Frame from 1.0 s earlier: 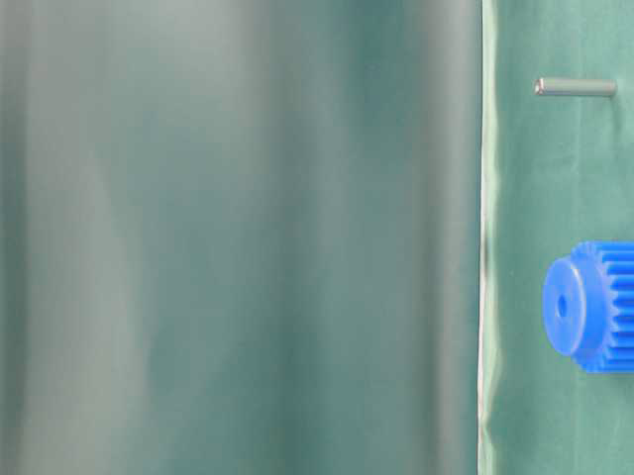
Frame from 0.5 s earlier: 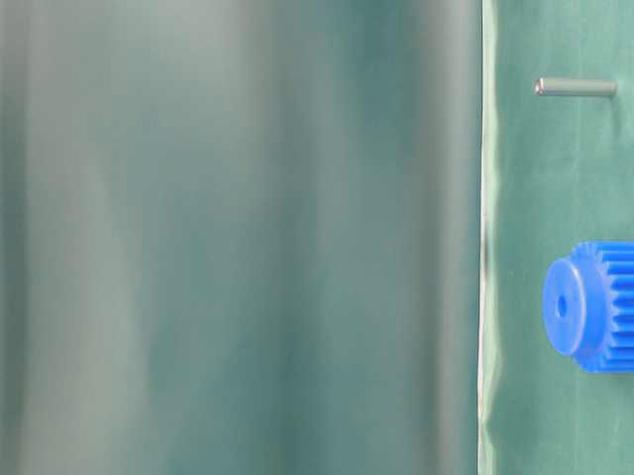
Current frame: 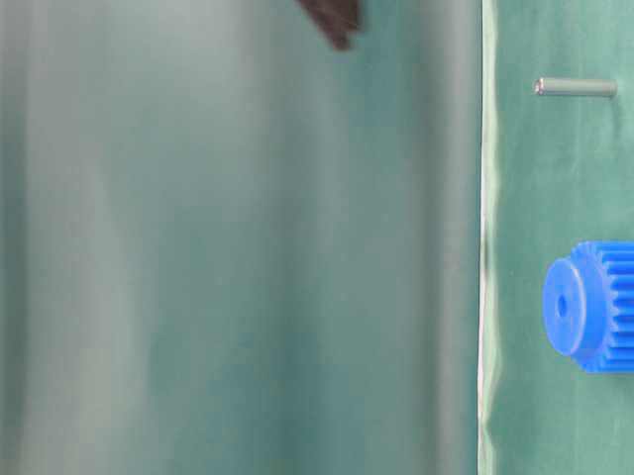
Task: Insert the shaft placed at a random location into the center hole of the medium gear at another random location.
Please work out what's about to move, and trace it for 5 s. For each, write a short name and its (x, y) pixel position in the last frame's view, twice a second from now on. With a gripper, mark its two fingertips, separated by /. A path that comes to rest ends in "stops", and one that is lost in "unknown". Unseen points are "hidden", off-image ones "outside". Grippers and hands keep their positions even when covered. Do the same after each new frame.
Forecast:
silver metal shaft: (576, 87) (576, 87) (576, 87) (576, 87) (555, 89) (488, 101) (479, 124) (479, 211) (474, 299) (484, 304) (527, 309)
black robot gripper: (357, 30)/(343, 47) (493, 75)/(468, 76) (557, 94)/(526, 88) (560, 105)/(535, 99) (530, 106)/(522, 104) (460, 116)/(453, 114) (452, 139)/(445, 137) (449, 227)/(443, 223) (442, 316)/(438, 311) (451, 322)/(447, 317) (496, 332)/(491, 326)

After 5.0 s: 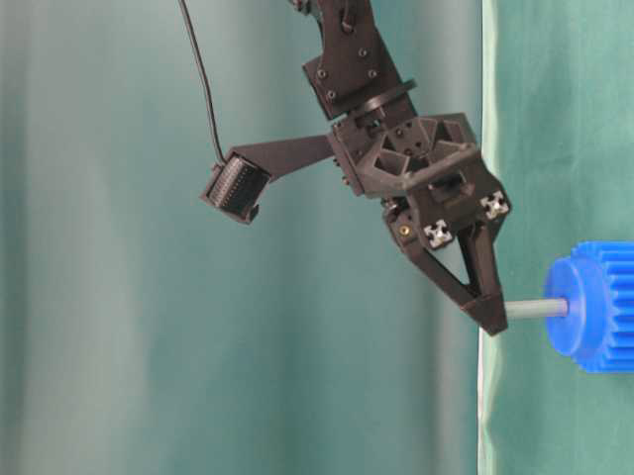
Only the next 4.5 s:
silver metal shaft: (528, 309) (496, 312) (471, 313) (512, 310) (567, 307) (582, 306) stops
black robot gripper: (497, 332)/(492, 326) (463, 333)/(458, 327) (440, 333)/(436, 327) (484, 330)/(479, 324) (540, 327)/(534, 321) (556, 327)/(550, 321) (547, 334)/(532, 320) (484, 335)/(467, 314) (396, 295)/(389, 281) (390, 250)/(385, 239)

